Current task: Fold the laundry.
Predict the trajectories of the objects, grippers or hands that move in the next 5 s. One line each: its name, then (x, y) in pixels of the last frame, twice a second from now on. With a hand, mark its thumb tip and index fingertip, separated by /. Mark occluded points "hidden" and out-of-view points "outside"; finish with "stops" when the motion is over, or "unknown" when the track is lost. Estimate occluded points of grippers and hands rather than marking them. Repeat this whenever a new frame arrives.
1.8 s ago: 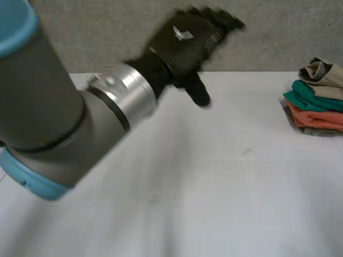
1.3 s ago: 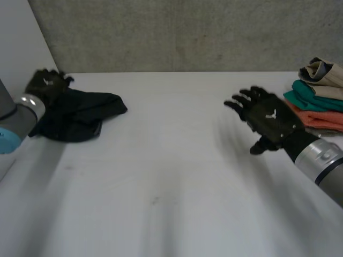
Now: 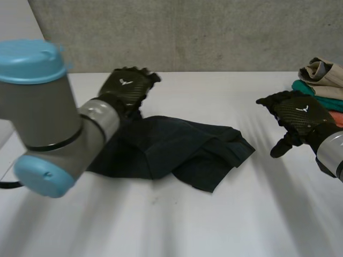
black shorts: (167, 149) (167, 149) (171, 88) (166, 108) (161, 128) (160, 141) (180, 128) (192, 122) (177, 145) (170, 154) (177, 159)
left robot hand: (139, 121)/(159, 80) (153, 163)/(163, 145) (91, 29)/(105, 8) (108, 88)/(120, 65) (125, 147)/(136, 122) (134, 176)/(145, 151) (114, 89)/(122, 68) (99, 34)/(106, 14) (106, 112)/(115, 73) (118, 183)/(127, 152) (118, 211)/(128, 187)
right robot hand: (273, 155)/(257, 102) (228, 156)/(217, 138) (265, 22)/(260, 5) (248, 65)/(241, 48) (231, 107)/(222, 91) (222, 129)/(212, 113) (244, 68)/(236, 52) (261, 36)/(251, 17) (251, 122)/(234, 91) (240, 165)/(227, 140) (248, 181)/(239, 163)

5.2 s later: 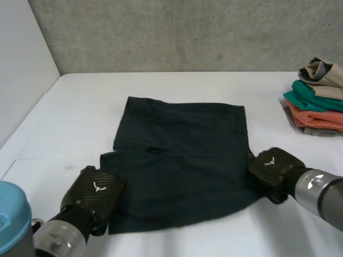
black shorts: (181, 163) (184, 167) (184, 167) (191, 179) (193, 132) (202, 138) (211, 143) (209, 148) (199, 153) (189, 158) (186, 159)
left robot hand: (113, 213)/(125, 186) (125, 230)/(134, 209) (133, 222)/(144, 198) (134, 215)/(146, 187) (137, 97)/(139, 76) (136, 112)/(142, 78) (135, 126)/(145, 80) (142, 138)/(152, 95) (154, 150)/(163, 117) (166, 161)/(174, 139) (165, 152)/(178, 119)
right robot hand: (256, 187)/(248, 169) (258, 178)/(250, 160) (262, 179)/(252, 159) (265, 192)/(256, 172) (245, 110)/(236, 92) (262, 115)/(254, 97) (280, 121)/(273, 103) (271, 132)/(263, 110) (245, 146)/(234, 117) (220, 160)/(206, 125) (221, 171)/(205, 131)

